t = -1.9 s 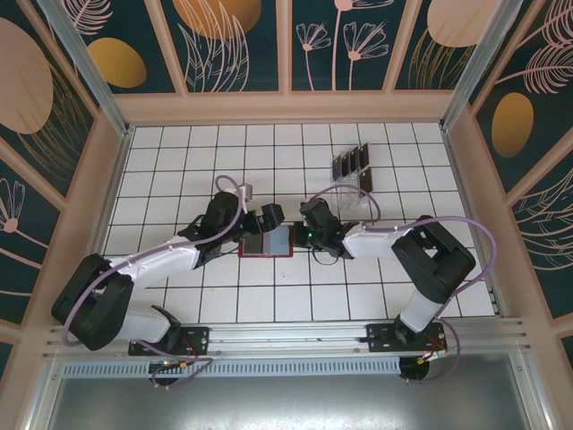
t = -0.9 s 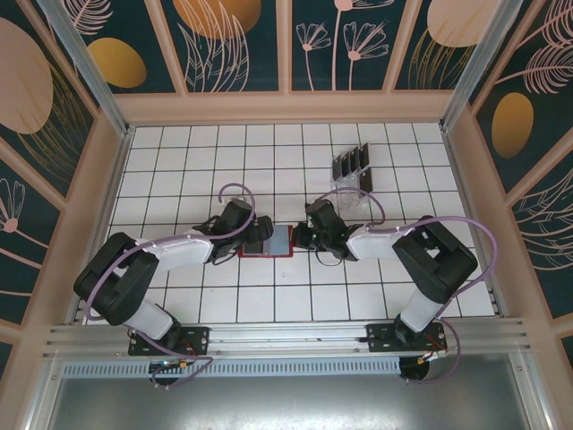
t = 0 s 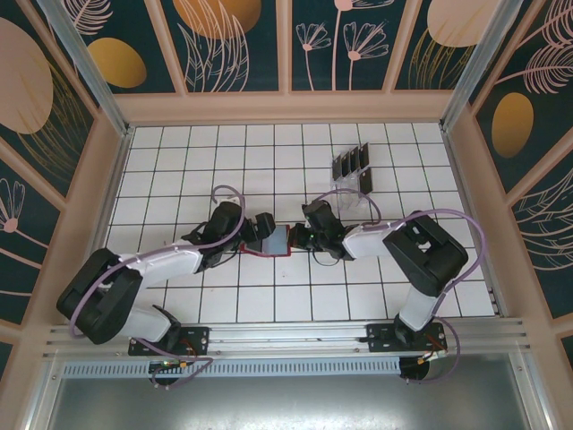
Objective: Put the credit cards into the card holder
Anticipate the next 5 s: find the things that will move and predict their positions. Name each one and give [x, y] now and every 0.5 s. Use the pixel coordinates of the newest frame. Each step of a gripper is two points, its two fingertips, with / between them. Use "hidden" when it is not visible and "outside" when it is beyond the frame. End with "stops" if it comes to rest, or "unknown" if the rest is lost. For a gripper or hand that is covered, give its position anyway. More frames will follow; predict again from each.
red card holder: [267, 240] [274, 239] [277, 238] stops
robot's left gripper: [245, 227]/[270, 220] [267, 229]/[289, 221] [270, 230]/[292, 222] [268, 222]/[291, 213] [271, 218]/[295, 208] [269, 215]/[293, 205] [239, 205]/[266, 198] [233, 234]/[262, 234] [237, 242]/[266, 245] stops
robot's right gripper: [291, 237]/[291, 237] [290, 237]/[290, 237] [303, 235]/[309, 237] [292, 242]/[292, 242] [279, 243]/[279, 243] [280, 242]/[280, 242] [283, 247]/[283, 247] [283, 247]/[283, 247] [282, 247]/[282, 247] [283, 246]/[283, 246] [289, 220]/[297, 222]

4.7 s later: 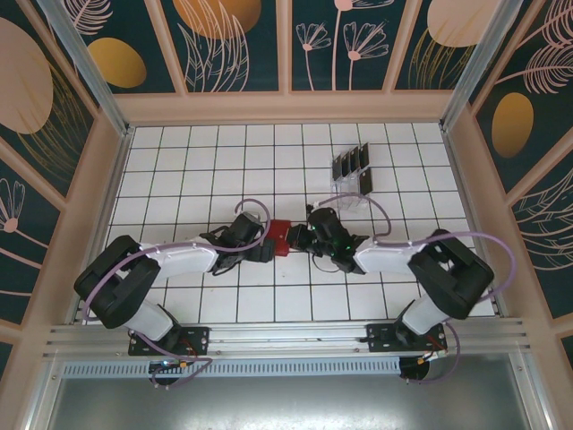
robot's right gripper: [288, 235]/[288, 235] [289, 222]/[299, 224] [289, 228]/[296, 228] [290, 231]/[292, 231] [290, 232]/[290, 232] [281, 231]/[281, 231] stops

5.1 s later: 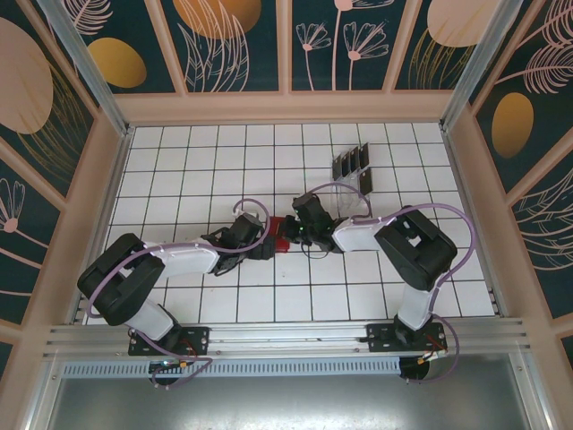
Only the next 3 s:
robot's left gripper: [239, 240]/[268, 243] [240, 240]/[268, 243] [235, 240]/[264, 240] [177, 172]/[210, 161] [142, 203]/[174, 190] [148, 201]/[180, 193] [152, 196]/[184, 191]
robot's right gripper: [282, 231]/[282, 231] [282, 230]/[282, 230] [264, 204]/[277, 207] [354, 148]/[380, 162] [403, 187]/[431, 204] [400, 199]/[430, 210] [393, 195]/[424, 202]

